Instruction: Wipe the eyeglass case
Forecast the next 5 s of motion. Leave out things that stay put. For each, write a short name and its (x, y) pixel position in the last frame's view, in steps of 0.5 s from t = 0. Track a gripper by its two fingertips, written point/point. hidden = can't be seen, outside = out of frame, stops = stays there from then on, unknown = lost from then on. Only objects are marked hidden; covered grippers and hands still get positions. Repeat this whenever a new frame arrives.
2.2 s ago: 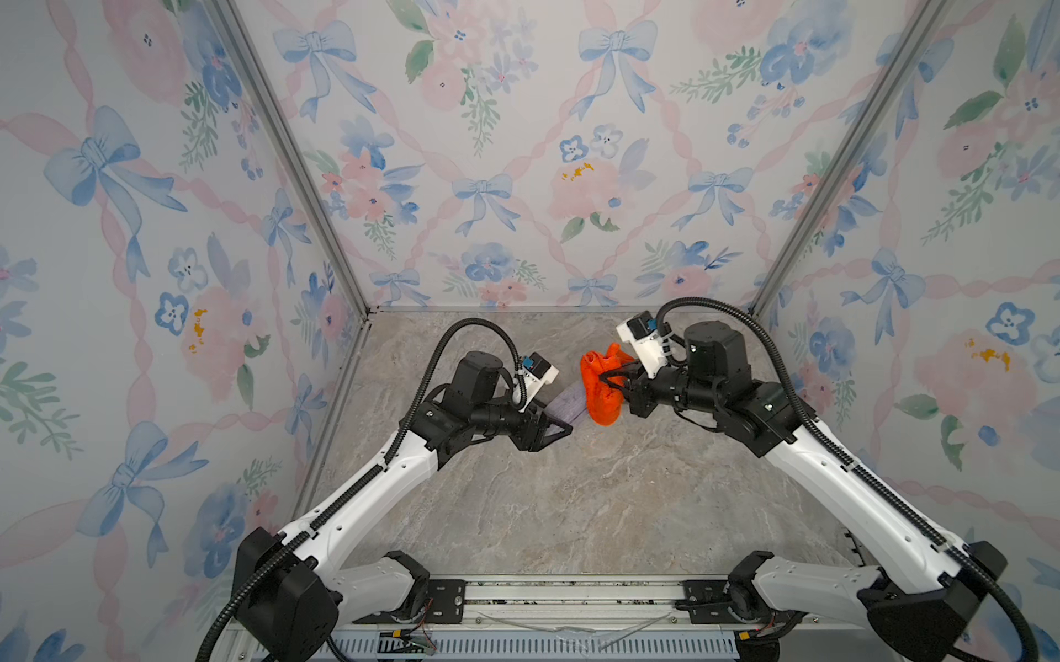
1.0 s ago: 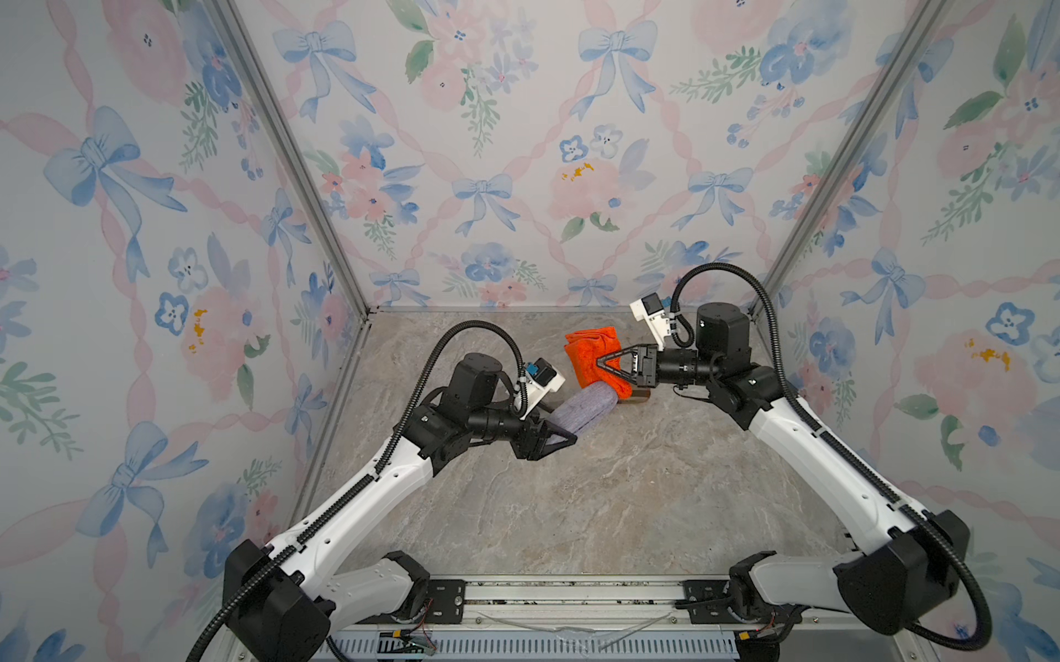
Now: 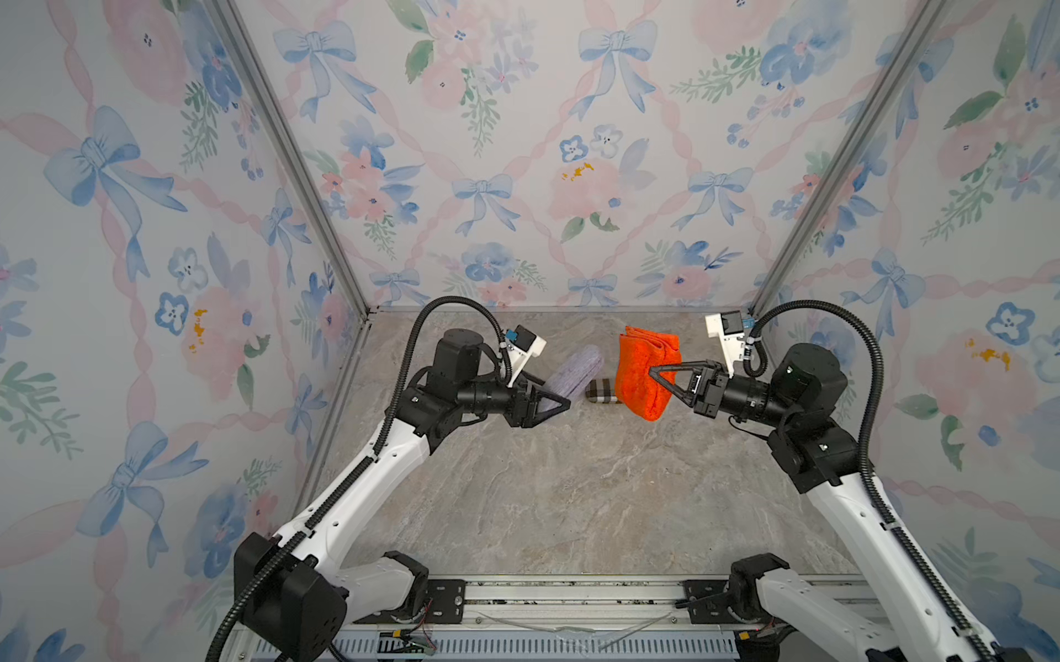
lavender eyeglass case: (571, 379) (584, 366) (581, 367) (578, 367) (574, 360) (570, 348) (568, 340) (566, 341) (569, 364) (591, 400) (597, 434)
orange cloth: (646, 371) (620, 369) (618, 359) (608, 371) (600, 370) (601, 350) (592, 363) (592, 352) (611, 311) (641, 324) (651, 348)
robot's left gripper: (555, 391)/(568, 404) (574, 384)/(582, 391) (576, 390)/(582, 395) (575, 389)/(581, 394) (573, 378)/(577, 385) (573, 380)/(577, 386) (569, 363)/(574, 366) (565, 354)/(571, 352) (572, 395)/(577, 396) (573, 409)/(588, 424) (571, 444)/(577, 469)
robot's right gripper: (650, 369)/(651, 369) (600, 370)/(600, 368) (594, 393)/(594, 391) (610, 343)/(610, 341) (585, 381)/(585, 379) (599, 361)/(598, 359) (580, 376)/(579, 374) (578, 362)/(576, 360) (598, 301)/(597, 299) (637, 319)/(638, 318) (651, 363)/(653, 363)

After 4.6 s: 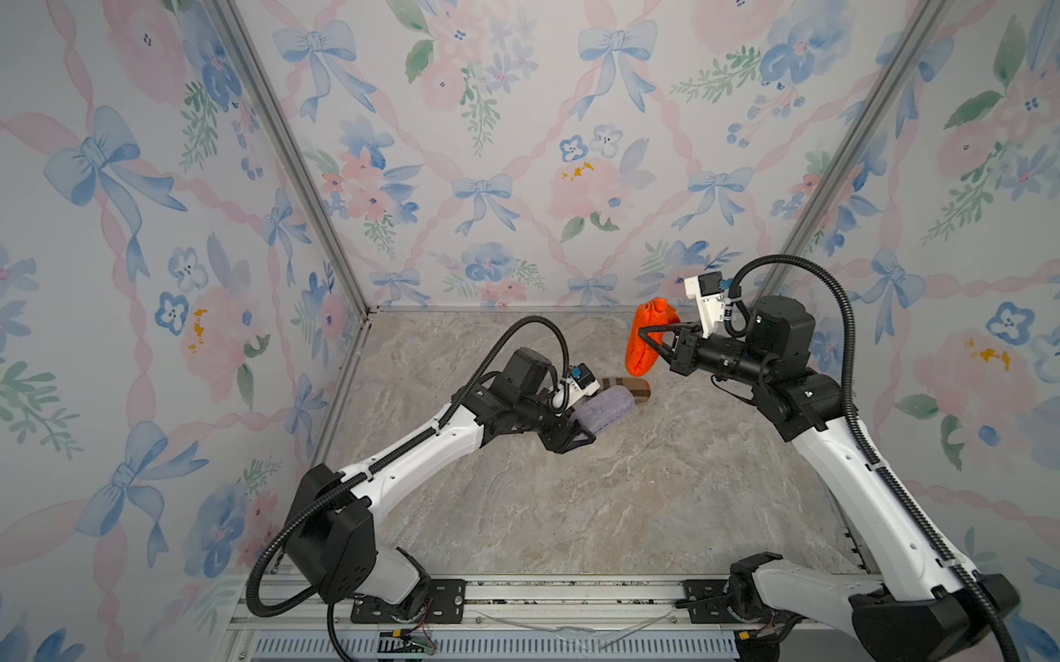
lavender eyeglass case: (600, 412) (597, 440) (594, 468) stops
brown plaid eyeglass case: (618, 391) (618, 391) (618, 391) (618, 391) (618, 391) (618, 391) (618, 391) (618, 391) (625, 390) (634, 388) (641, 388)
orange cloth: (649, 334) (651, 352) (654, 369) (657, 375) (662, 376) (667, 376) (677, 368) (686, 360) (692, 365) (697, 375) (698, 384)
robot's left gripper: (578, 419)/(592, 439) (572, 451)/(577, 476) (577, 464)/(579, 489) (579, 464)/(582, 495) (583, 442)/(588, 484) (582, 358)/(602, 394) (607, 365)/(614, 399) (608, 379)/(612, 409) (607, 383)/(612, 409) (610, 384)/(614, 405) (630, 372)/(634, 398)
robot's right gripper: (641, 330)/(643, 330) (649, 368)/(652, 368) (647, 370)/(649, 370) (650, 371)/(652, 371) (658, 374)/(660, 373) (662, 370)/(665, 370) (688, 352)/(690, 353) (685, 352)/(687, 353) (686, 355)/(687, 355) (687, 360)/(689, 361) (694, 377)/(696, 377)

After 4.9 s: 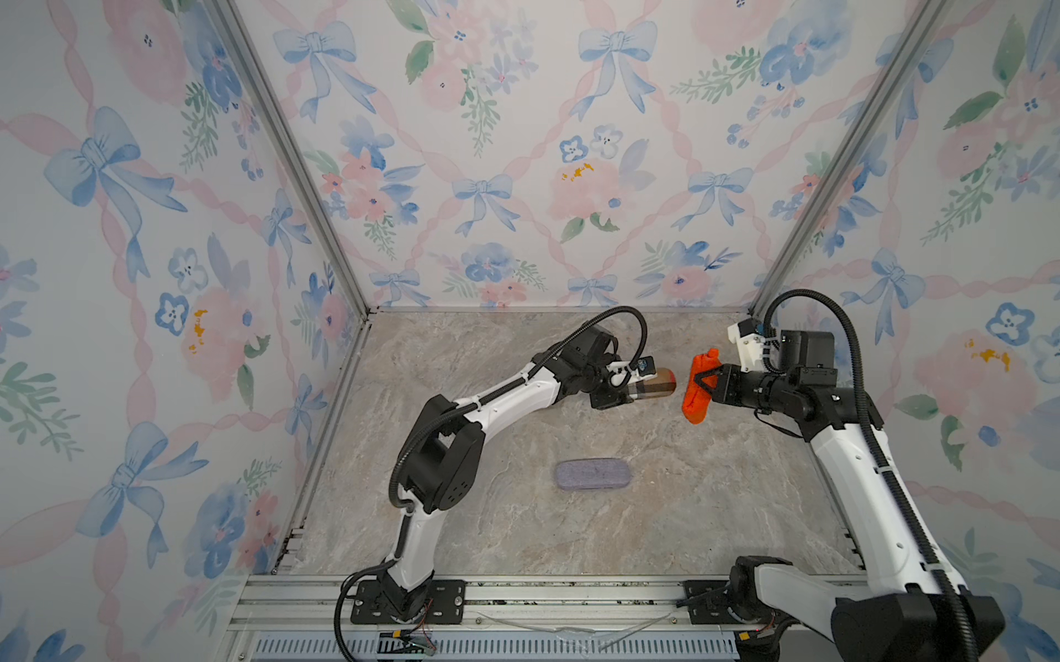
brown plaid eyeglass case: (643, 387) (634, 391) (628, 394) (622, 397) (615, 397) (609, 395) (613, 365) (617, 353) (614, 360) (612, 366) (615, 382)
orange cloth: (701, 384) (682, 384) (659, 384) (658, 379) (656, 374) (645, 373) (640, 385) (634, 394) (627, 396) (622, 392) (621, 376)
robot's left gripper: (626, 375)/(630, 400) (630, 383)/(637, 410) (622, 384)/(630, 413) (618, 385)/(626, 414) (611, 385)/(621, 413) (605, 381)/(616, 409) (594, 354)/(609, 379) (598, 364)/(611, 383) (597, 370)/(607, 388) (592, 376)/(603, 393) (599, 404)/(607, 424)
robot's right gripper: (696, 378)/(698, 378) (633, 391)/(635, 391) (639, 376)/(641, 376) (626, 373)/(627, 373) (608, 378)/(609, 378) (602, 375)/(603, 375) (663, 363)/(664, 363) (611, 392)/(613, 390) (608, 398)/(610, 396) (607, 394)/(609, 393) (663, 358)/(666, 357)

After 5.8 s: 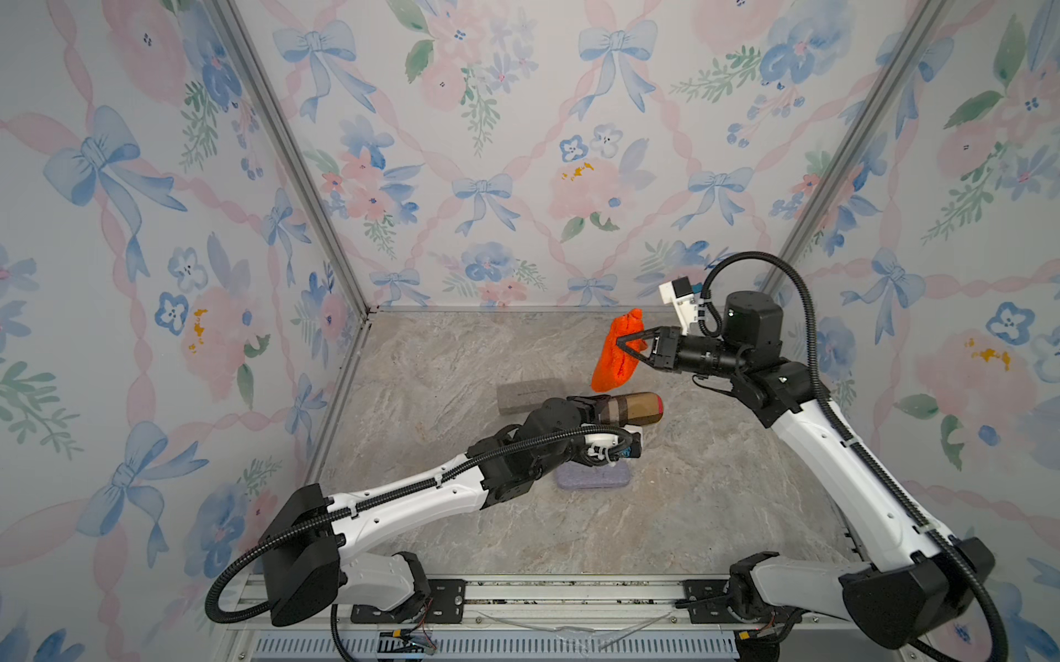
brown plaid eyeglass case: (621, 409) (610, 409) (606, 409) (603, 406) (593, 402) (582, 395) (592, 388) (597, 391) (607, 401) (606, 392) (602, 374)
orange cloth: (618, 351) (618, 376) (601, 378) (589, 377) (631, 376) (684, 376) (656, 372) (638, 368) (642, 363) (648, 357) (644, 345)
robot's left gripper: (607, 398)/(610, 427) (598, 393)/(601, 420) (594, 392)/(597, 419) (591, 392)/(594, 419) (580, 388)/(586, 416) (571, 390)/(580, 421) (579, 383)/(590, 414) (583, 392)/(595, 424) (582, 390)/(594, 422) (581, 376)/(594, 407) (585, 373)/(599, 404)
robot's right gripper: (618, 342)/(619, 342) (628, 377)/(629, 377) (638, 375)/(639, 376) (626, 375)/(627, 375) (633, 369)/(635, 369) (656, 371)/(657, 371) (627, 370)/(627, 370) (635, 363)/(636, 363) (632, 364)/(632, 365) (645, 357)/(644, 357) (642, 343)/(641, 343)

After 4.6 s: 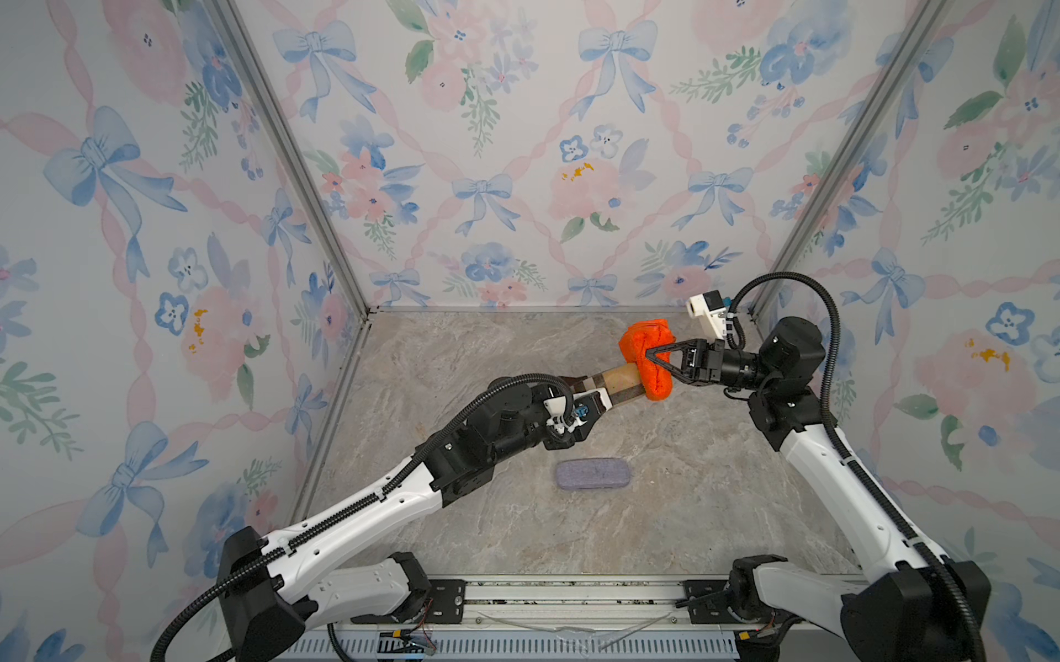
brown plaid eyeglass case: (605, 389) (601, 371) (587, 353) (583, 339) (596, 333) (603, 338) (601, 346) (599, 346) (598, 347) (594, 341) (589, 330)
orange cloth: (649, 356) (643, 343) (636, 337) (625, 348) (616, 369) (612, 372) (638, 348) (631, 352) (619, 367) (619, 352) (617, 335)
robot's left gripper: (587, 380)/(599, 412) (579, 365)/(595, 396) (586, 371)/(603, 402) (547, 329)/(566, 346) (584, 348)/(590, 350) (594, 354)/(600, 351) (596, 364)/(602, 360) (594, 367)/(600, 362) (593, 365)/(598, 360) (592, 356)/(596, 349) (591, 350)/(594, 344)
robot's right gripper: (646, 354)/(645, 355) (641, 342)/(640, 343) (635, 323)/(634, 324) (657, 323)/(657, 323) (606, 373)/(608, 370) (618, 349)/(620, 347) (610, 370)/(612, 367) (606, 376)/(607, 373) (628, 327)/(629, 325) (621, 334)/(621, 331) (603, 355)/(602, 352)

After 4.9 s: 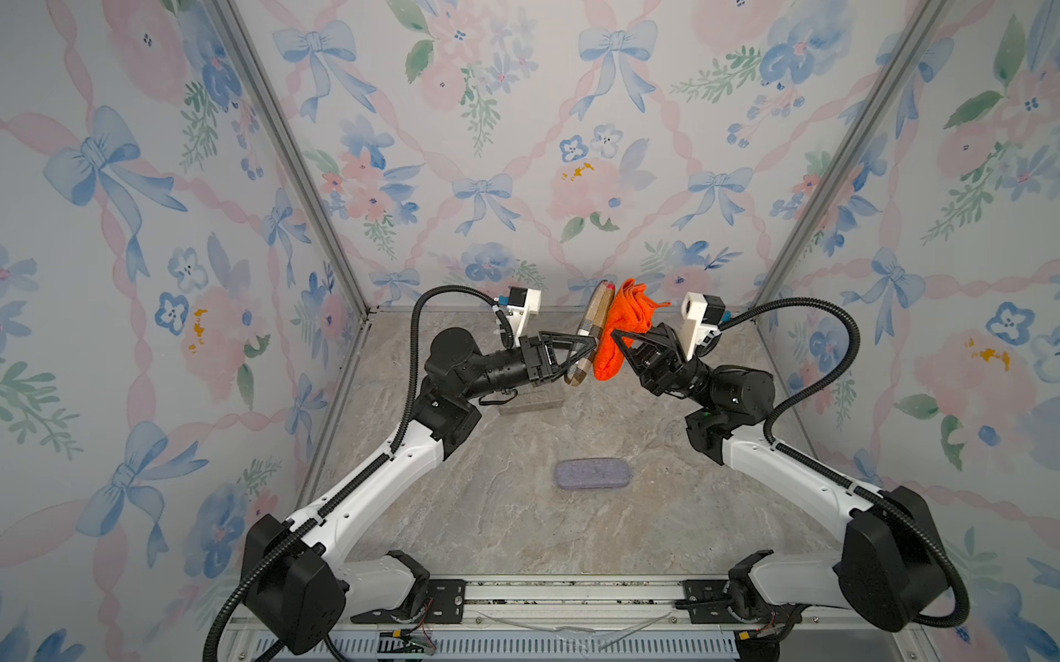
brown plaid eyeglass case: (590, 333) (588, 323) (590, 336) (605, 375) (622, 398) (618, 411) (622, 423) stops
orange cloth: (624, 326) (595, 361) (628, 321) (675, 307) (698, 352) (702, 377) (708, 385) (712, 389) (714, 388) (716, 377) (720, 367)
robot's left gripper: (591, 352)/(595, 345) (588, 341)/(591, 334) (593, 355)/(596, 346) (598, 392)/(608, 388) (613, 405)/(636, 409) (602, 419)/(626, 422) (602, 426)/(634, 425) (618, 433)/(649, 426) (625, 429)/(659, 429) (617, 390)/(636, 420) (618, 404)/(626, 435)
robot's right gripper: (612, 331)/(612, 329) (574, 376)/(572, 373) (618, 320)/(618, 318) (670, 287)/(670, 286) (692, 348)/(693, 347) (693, 373)/(695, 372) (700, 379)/(701, 379) (703, 383)/(705, 383) (705, 382)/(707, 382) (709, 370)/(710, 370) (711, 363)/(713, 364)

